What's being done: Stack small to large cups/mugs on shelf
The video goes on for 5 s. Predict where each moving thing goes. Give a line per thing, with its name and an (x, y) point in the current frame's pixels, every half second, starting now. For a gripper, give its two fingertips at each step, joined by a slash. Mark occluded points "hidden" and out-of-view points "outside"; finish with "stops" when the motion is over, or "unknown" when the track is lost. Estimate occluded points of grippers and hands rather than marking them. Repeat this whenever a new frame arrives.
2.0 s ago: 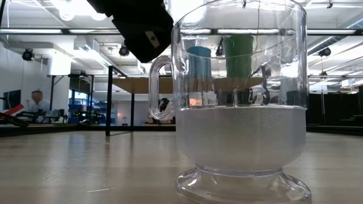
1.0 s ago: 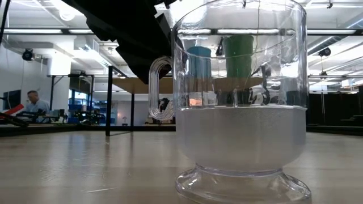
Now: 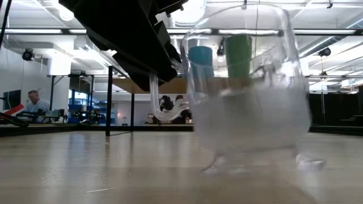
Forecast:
clear footed mug with liquid: (244, 92) (268, 59) (186, 26) (162, 35) (148, 44) (149, 53) (149, 61) (150, 66) stops
robot's left gripper: (165, 70)/(162, 64) (179, 37)/(179, 36) (151, 8)/(151, 8) (136, 10)/(136, 9) (133, 28)/(133, 28) (138, 40)/(138, 40) (139, 53)/(139, 53) (136, 57)/(136, 57) (136, 58)/(135, 57) (137, 50)/(137, 48) (125, 16)/(126, 14)

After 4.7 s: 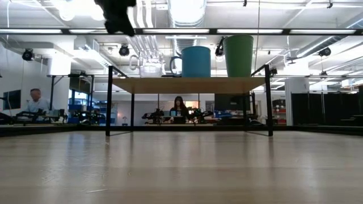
robot's left gripper: (136, 37)/(136, 35) (119, 8)/(120, 5) outside outside outside outside (63, 11)/(62, 7) (75, 30)/(74, 26) (87, 38)/(86, 34) (90, 40)/(87, 36) (88, 44)/(85, 39)
robot's right gripper: outside outside outside outside outside outside outside outside/(314, 0) (312, 10)/(307, 16) (297, 30)/(294, 35) (290, 30)/(288, 35)

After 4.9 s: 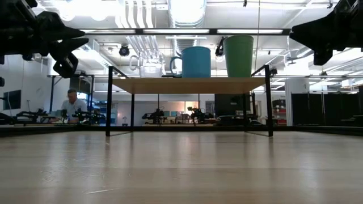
robot's left gripper: (88, 42)/(85, 38) (88, 44)/(85, 39) (95, 56)/(93, 53) (99, 62)/(98, 59) (101, 71)/(100, 68) (101, 58)/(100, 54) (97, 51)/(95, 47) (95, 47)/(93, 44) (95, 56)/(93, 53) stops
robot's right gripper: (291, 30)/(289, 35) (285, 34)/(284, 37) (285, 39)/(283, 44) (285, 39)/(283, 44) (284, 41)/(283, 45) (284, 41)/(283, 45) (284, 42)/(283, 46) (284, 42)/(283, 46) (284, 43)/(283, 47) (283, 46)/(282, 50) (282, 57)/(281, 60)

